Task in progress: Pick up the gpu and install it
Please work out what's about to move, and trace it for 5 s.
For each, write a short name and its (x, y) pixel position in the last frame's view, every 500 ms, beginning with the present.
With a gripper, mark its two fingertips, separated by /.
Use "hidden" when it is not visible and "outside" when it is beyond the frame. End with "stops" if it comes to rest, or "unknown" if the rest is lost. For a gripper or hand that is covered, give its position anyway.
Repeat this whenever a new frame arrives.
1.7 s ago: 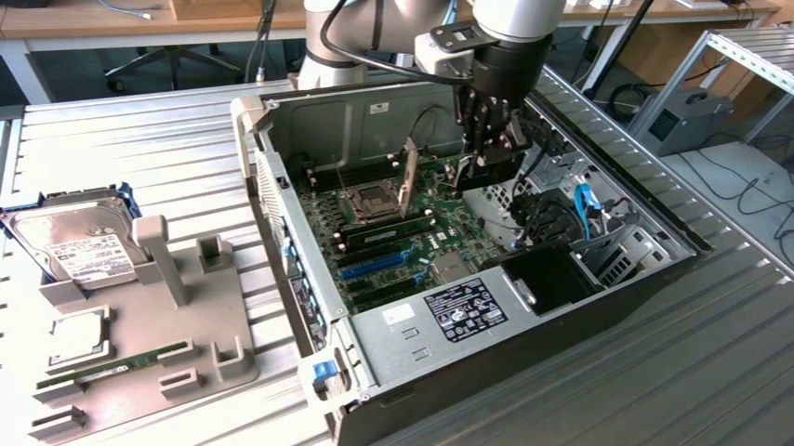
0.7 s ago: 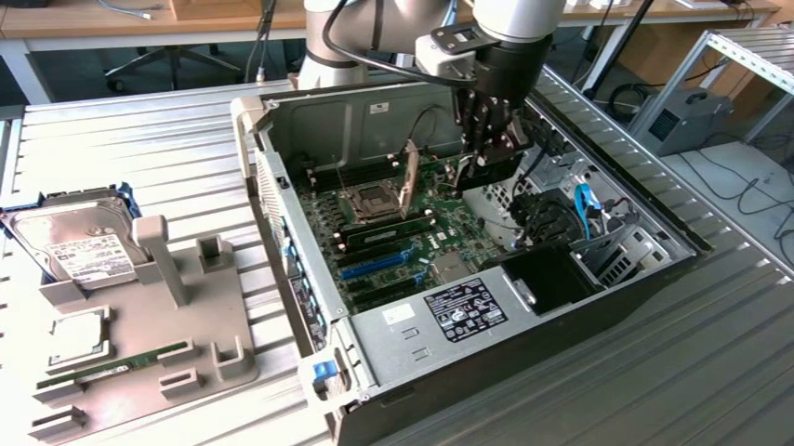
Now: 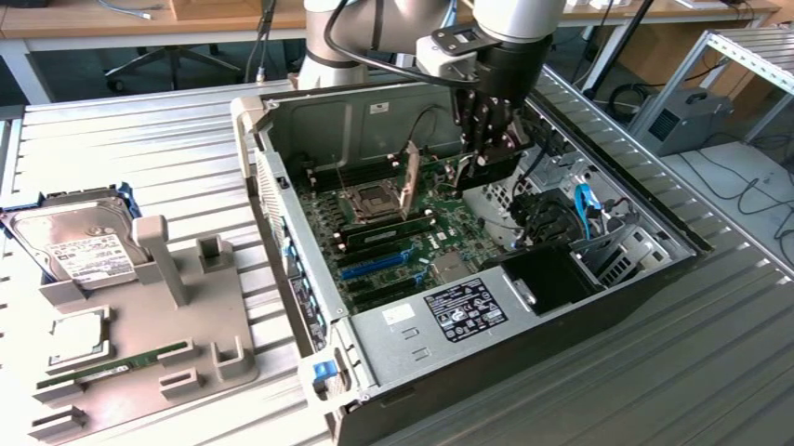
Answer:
graphics card with black fan: (465, 171) (465, 171) (465, 171) (464, 171) (460, 171) (455, 173) (451, 175) (449, 175) (447, 177) stops
gripper: (470, 161)/(478, 170) (470, 161)/(477, 170) (470, 161)/(477, 170) (469, 161)/(477, 170) (466, 161)/(474, 170) (458, 164)/(466, 173) (454, 166)/(461, 175) (453, 167)/(460, 176) (450, 168)/(458, 178) stops

